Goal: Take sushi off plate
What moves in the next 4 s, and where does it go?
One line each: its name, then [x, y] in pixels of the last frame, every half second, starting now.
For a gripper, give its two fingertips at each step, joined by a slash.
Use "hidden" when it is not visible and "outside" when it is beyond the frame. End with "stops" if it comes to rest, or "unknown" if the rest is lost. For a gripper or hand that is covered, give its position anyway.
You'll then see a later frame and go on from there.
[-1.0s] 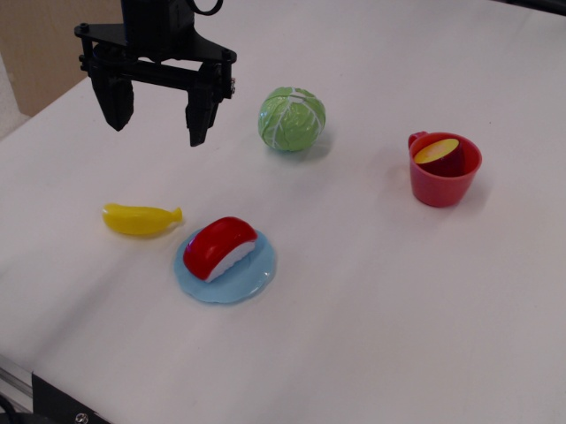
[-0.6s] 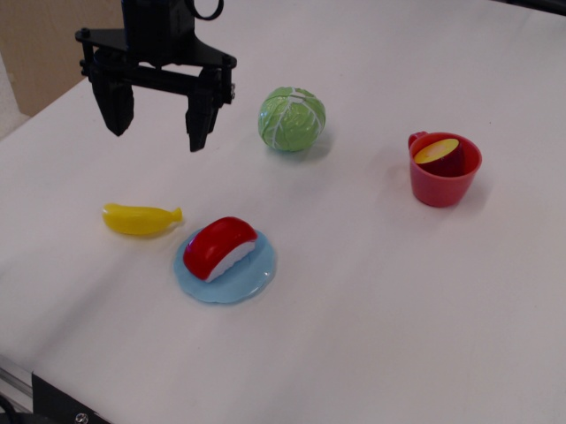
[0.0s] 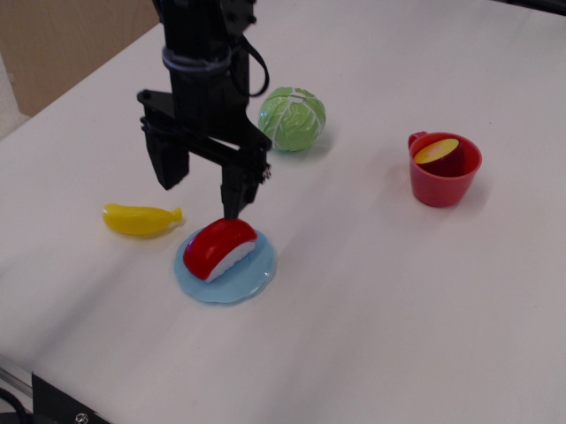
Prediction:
red and white toy sushi: [220, 249] [220, 249] [220, 249] [221, 226] [252, 208] [301, 222] [341, 247] [362, 251] [362, 245]
black robot gripper: [168, 189]/[231, 219] [191, 221]/[246, 256] [195, 244]/[245, 279] [195, 227]/[239, 254] [226, 212]/[268, 234] [277, 224]/[313, 250] [317, 246]/[347, 278] [338, 245]/[364, 281] [341, 236]/[369, 276]

